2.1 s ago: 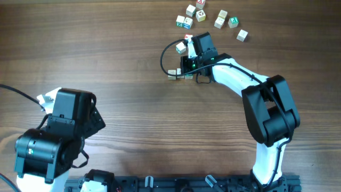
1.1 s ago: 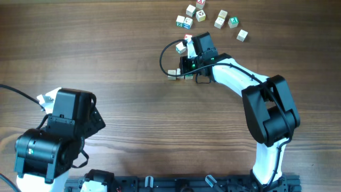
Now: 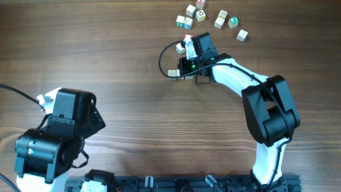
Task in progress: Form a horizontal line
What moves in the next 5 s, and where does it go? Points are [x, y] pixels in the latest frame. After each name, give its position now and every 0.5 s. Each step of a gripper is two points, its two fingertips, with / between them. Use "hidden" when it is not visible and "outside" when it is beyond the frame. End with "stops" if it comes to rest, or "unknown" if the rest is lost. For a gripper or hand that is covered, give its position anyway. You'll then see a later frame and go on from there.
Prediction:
robot's right gripper: [179, 67]/[179, 67] [179, 66]/[179, 66] [180, 62]/[180, 62] [203, 66]/[203, 67] [197, 71]/[197, 71] [196, 74]/[196, 74] [195, 75]/[196, 75] [194, 74]/[194, 74] [190, 75]/[190, 75] [197, 65]/[199, 66] [153, 57]/[153, 57]

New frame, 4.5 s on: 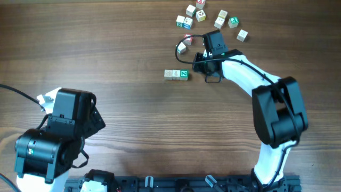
robot's right gripper: [197, 65]/[199, 66] [153, 57]/[153, 57] [154, 68]/[154, 68] [156, 74]/[156, 74] [159, 74]/[159, 74] [160, 75]/[160, 75] [162, 75]/[162, 74] [162, 75]/[162, 75] [163, 75]/[163, 75] [164, 76]/[164, 76] [161, 76]/[161, 76]

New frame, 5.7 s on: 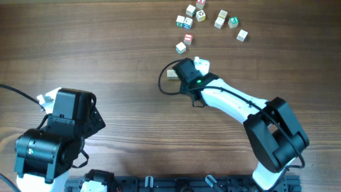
robot's right gripper: [194, 85]/[195, 85] [193, 83]/[193, 83] [190, 82]/[190, 82] [189, 81]/[189, 81] [188, 80]/[188, 80] [187, 81]/[187, 81] [185, 80]/[186, 81] [185, 80]/[185, 80] [185, 80]/[185, 80] [196, 91]/[197, 91] [240, 49]/[268, 61]

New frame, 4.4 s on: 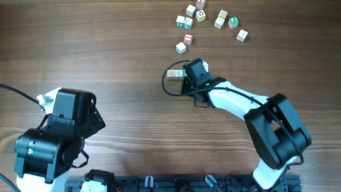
robot's left gripper: [56, 133]/[89, 116] [56, 133]/[89, 116] [56, 133]/[89, 116] [56, 133]/[89, 116] [56, 133]/[89, 116] [56, 133]/[89, 116] [56, 133]/[89, 116] [56, 133]/[89, 116] [56, 133]/[90, 116] [48, 145]/[81, 125] [54, 132]/[84, 116]
robot's right gripper: [189, 86]/[189, 86] [230, 54]/[254, 65] [277, 54]/[311, 66] [279, 55]/[318, 67] [286, 87]/[320, 91] [262, 91]/[290, 95] [255, 95]/[282, 99] stops

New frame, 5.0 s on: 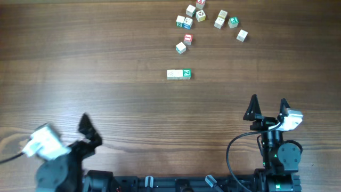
robot's left gripper: [54, 132]/[84, 116] [87, 114]/[114, 108] [85, 106]/[112, 101] [87, 104]/[113, 100] stops

